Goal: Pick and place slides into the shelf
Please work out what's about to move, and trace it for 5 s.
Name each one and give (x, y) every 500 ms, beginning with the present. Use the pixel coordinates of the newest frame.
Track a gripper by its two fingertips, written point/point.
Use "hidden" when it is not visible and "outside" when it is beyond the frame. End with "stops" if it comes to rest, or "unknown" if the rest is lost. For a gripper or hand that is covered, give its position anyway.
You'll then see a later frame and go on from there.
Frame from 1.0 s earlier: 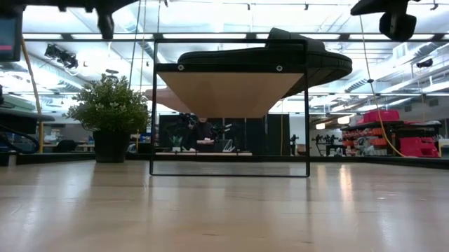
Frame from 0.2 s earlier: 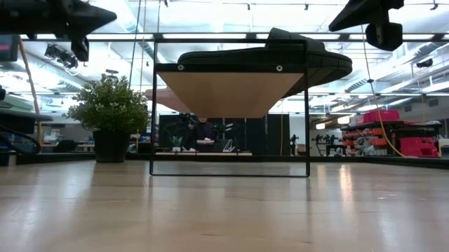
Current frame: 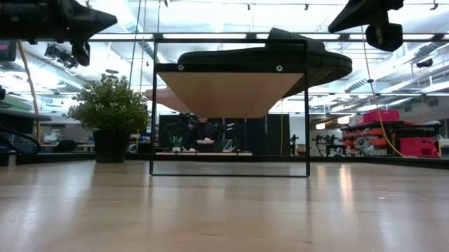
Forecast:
robot's left gripper: (117, 21)/(117, 21) (120, 41)/(120, 41) (121, 62)/(121, 62) (117, 72)/(117, 72) (117, 90)/(116, 86) (119, 84)/(118, 81) stops
robot's right gripper: (330, 31)/(330, 31) (326, 36)/(326, 36) (326, 36)/(326, 36) (328, 34)/(328, 34) (343, 48)/(343, 48) (360, 51)/(360, 51) (366, 50)/(366, 50) (364, 57)/(364, 57) (360, 55)/(360, 55) (361, 60)/(361, 60) (361, 59)/(360, 60)

